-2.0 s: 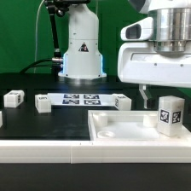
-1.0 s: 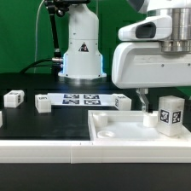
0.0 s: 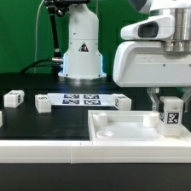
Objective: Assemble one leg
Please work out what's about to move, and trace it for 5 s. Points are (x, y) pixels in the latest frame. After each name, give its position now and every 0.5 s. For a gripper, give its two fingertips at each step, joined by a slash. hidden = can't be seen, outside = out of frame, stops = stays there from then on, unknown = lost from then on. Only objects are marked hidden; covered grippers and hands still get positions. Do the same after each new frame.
gripper: (162, 111)/(178, 111) (164, 110)/(181, 112) (168, 109)/(183, 112) (164, 109)/(186, 113) (154, 109)/(189, 114) (151, 110)/(189, 112) (151, 111)/(185, 111) (154, 110)/(186, 110) (163, 110)/(177, 110) (162, 110)/(179, 111) (163, 109)/(179, 111)

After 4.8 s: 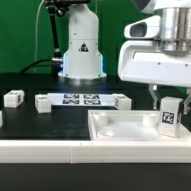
gripper: (163, 110)/(180, 111) (165, 109)/(178, 112) (164, 108)/(178, 113) (156, 108)/(188, 114) (156, 109)/outside (160, 110)/outside (159, 111)/(189, 110) (163, 111)/(183, 110) (166, 112)/(182, 112) (162, 112)/(180, 113) (161, 111)/(176, 112)

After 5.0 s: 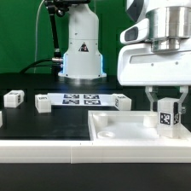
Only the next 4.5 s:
white tagged table leg: (169, 118) (170, 118) (170, 118) (170, 118) (170, 118) (170, 118) (168, 118) (167, 117) (164, 117) (162, 118)
white square tabletop: (139, 127) (138, 127) (138, 127) (138, 127) (138, 127) (138, 127) (136, 126) (137, 126) (135, 126) (134, 126)
gripper: (161, 111)/(176, 112) (162, 112)/(174, 113) (156, 112)/(181, 113) (151, 112)/(189, 112) (160, 112)/outside (158, 110)/(186, 110) (164, 111)/(180, 111) (162, 110)/(180, 110) (155, 111)/(173, 111) (147, 110)/(179, 112)

